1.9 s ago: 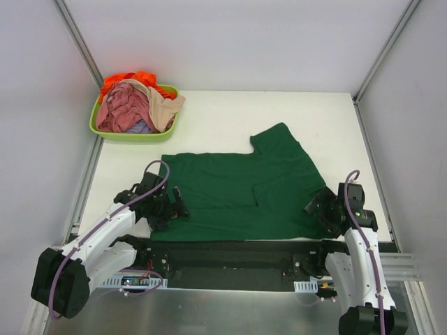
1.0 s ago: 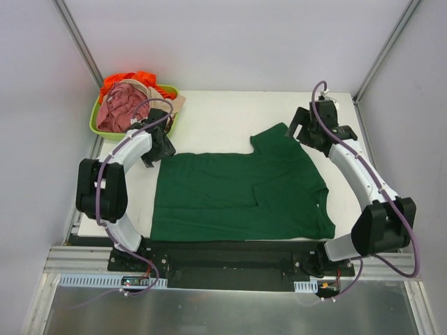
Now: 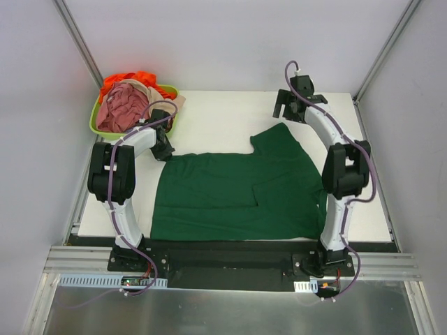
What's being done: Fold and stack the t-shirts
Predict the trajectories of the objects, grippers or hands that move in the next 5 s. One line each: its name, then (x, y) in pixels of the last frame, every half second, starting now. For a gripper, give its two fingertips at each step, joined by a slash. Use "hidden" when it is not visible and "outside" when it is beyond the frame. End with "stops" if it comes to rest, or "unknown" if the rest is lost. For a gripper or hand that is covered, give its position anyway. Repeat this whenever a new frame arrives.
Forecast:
dark green t-shirt: (247, 192) (247, 192) (247, 192) (247, 192) (247, 193) (246, 195) (246, 199) (245, 203) (244, 207) stops
robot's left gripper: (167, 160)/(167, 160) (168, 159)/(168, 159) (168, 159)/(168, 159) (168, 159)/(168, 159) (171, 156)/(171, 156) (171, 171)/(171, 171) (169, 175)/(169, 175) (164, 177)/(164, 177) (161, 182)/(161, 182) (160, 187)/(160, 187) (156, 199)/(166, 192)
robot's right gripper: (280, 115)/(301, 119) (275, 111)/(294, 117) (274, 121)/(291, 126) (280, 126)/(285, 127) (283, 130)/(283, 130) (284, 144)/(284, 144) (293, 153)/(293, 153) (304, 163)/(305, 163) (310, 174)/(310, 174) (313, 184)/(313, 184) (309, 206)/(318, 209)

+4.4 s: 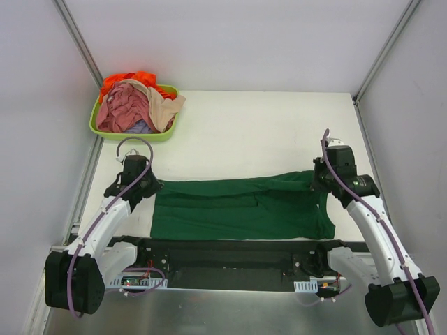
dark green t-shirt: (244, 208) (244, 208) (244, 209) (244, 209) (244, 209) (245, 207) (245, 203) (241, 175) (240, 174) (240, 174) (244, 169)
robot's left gripper: (160, 185)/(160, 185) (160, 196)/(164, 193) (153, 188)/(171, 174) (168, 195)/(187, 183) (165, 194)/(184, 183) (163, 194)/(183, 182) (164, 203)/(183, 191) (193, 225)/(211, 217) (187, 221)/(209, 219) (201, 211)/(223, 209) (221, 210)/(241, 207)
robot's right gripper: (313, 182)/(313, 182) (311, 203)/(315, 205) (292, 194)/(314, 201) (264, 190)/(283, 194) (252, 224)/(269, 219) (266, 210)/(288, 209) (277, 195)/(299, 202) (253, 126)/(270, 133) (250, 124)/(269, 127) (234, 182)/(254, 184) (243, 157)/(262, 161)

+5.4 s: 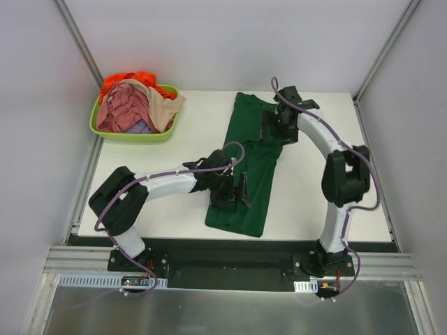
dark green t-shirt: (249, 163) (249, 163) (249, 163) (248, 164) (248, 165) (248, 167) (245, 180) (244, 181) (245, 181) (249, 166) (250, 156)
robot's left gripper: (230, 207)/(250, 204) (194, 204)/(215, 200) (203, 221)/(213, 219) (209, 223)/(209, 223) (208, 222)/(208, 222) (204, 225)/(204, 225) (197, 232)/(197, 232) (193, 232)/(193, 232) (192, 233)/(192, 233) (212, 183)/(212, 183) (222, 152)/(222, 152)
robot's right gripper: (261, 141)/(282, 143) (285, 170)/(304, 178) (251, 218)/(273, 218) (251, 227)/(268, 227) (259, 234)/(263, 235) (261, 240)/(261, 240) (248, 260)/(248, 260) (246, 260)/(246, 260) (249, 254)/(249, 254) (261, 207)/(261, 207) (273, 179)/(273, 179)

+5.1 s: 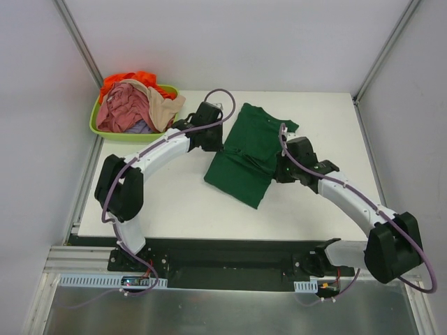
dark green t-shirt: (251, 154) (251, 152) (251, 152) (251, 154) (244, 167) (231, 186) (231, 186) (233, 186) (235, 192) (234, 195) (243, 189)
robot's left gripper: (222, 149)/(222, 149) (225, 145)/(225, 145) (213, 153)/(232, 151) (219, 170)/(237, 165) (204, 193)/(222, 189) (173, 207)/(194, 200) (174, 213)/(184, 209) (182, 210)/(182, 210) (176, 200)/(176, 200) (194, 173)/(194, 173) (229, 150)/(229, 150)
robot's right gripper: (275, 175)/(275, 175) (277, 169)/(278, 169) (261, 163)/(281, 163) (236, 187)/(253, 183) (230, 220)/(246, 212) (224, 250)/(236, 228) (213, 249)/(221, 231) (221, 237)/(222, 235) (210, 245)/(210, 244) (230, 222)/(231, 222) (259, 202)/(259, 202)

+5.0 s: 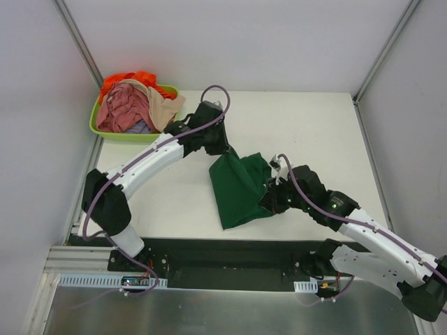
dark green t-shirt: (243, 189) (250, 189) (252, 188) (253, 188) (254, 186) (254, 184) (253, 183) (251, 183) (249, 182) (248, 185) (247, 186)
robot's left gripper: (229, 149)/(229, 149) (262, 153)/(262, 153) (255, 153)/(275, 154) (232, 149)/(253, 150) (228, 173)/(249, 172) (226, 195)/(248, 193) (222, 183)/(244, 182) (219, 168)/(240, 169) (228, 170)/(230, 170) (228, 173)/(228, 173) (225, 176)/(225, 176)
robot's right gripper: (259, 202)/(260, 202) (278, 205)/(279, 205) (279, 205)/(300, 208) (255, 180)/(274, 181) (255, 166)/(272, 170) (242, 151)/(256, 153) (240, 146)/(258, 143) (277, 174)/(299, 177) (271, 188)/(291, 193) (268, 182)/(284, 189) (264, 181)/(275, 187)

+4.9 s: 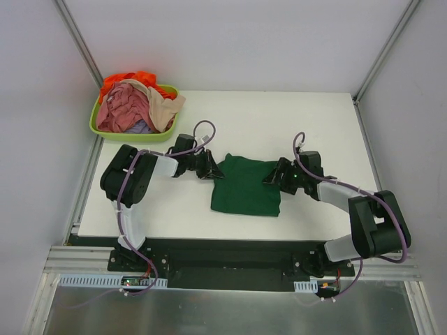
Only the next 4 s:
dark green t-shirt: (247, 186) (247, 186) (248, 185) (261, 170) (281, 147) (301, 125) (307, 117) stops
robot's left gripper: (225, 176)/(225, 176) (225, 177)/(225, 176) (220, 176)/(232, 169) (198, 173)/(217, 168) (190, 169)/(210, 165) (190, 159)/(210, 155) (189, 160)/(210, 156) (188, 155)/(209, 152) (175, 169)/(195, 165)
robot's right gripper: (264, 181)/(275, 186) (265, 187)/(267, 188) (267, 186)/(267, 186) (273, 161)/(273, 161) (310, 124)/(310, 124) (326, 117)/(326, 117) (325, 113)/(326, 113) (326, 108)/(347, 110) (317, 117)/(342, 125)

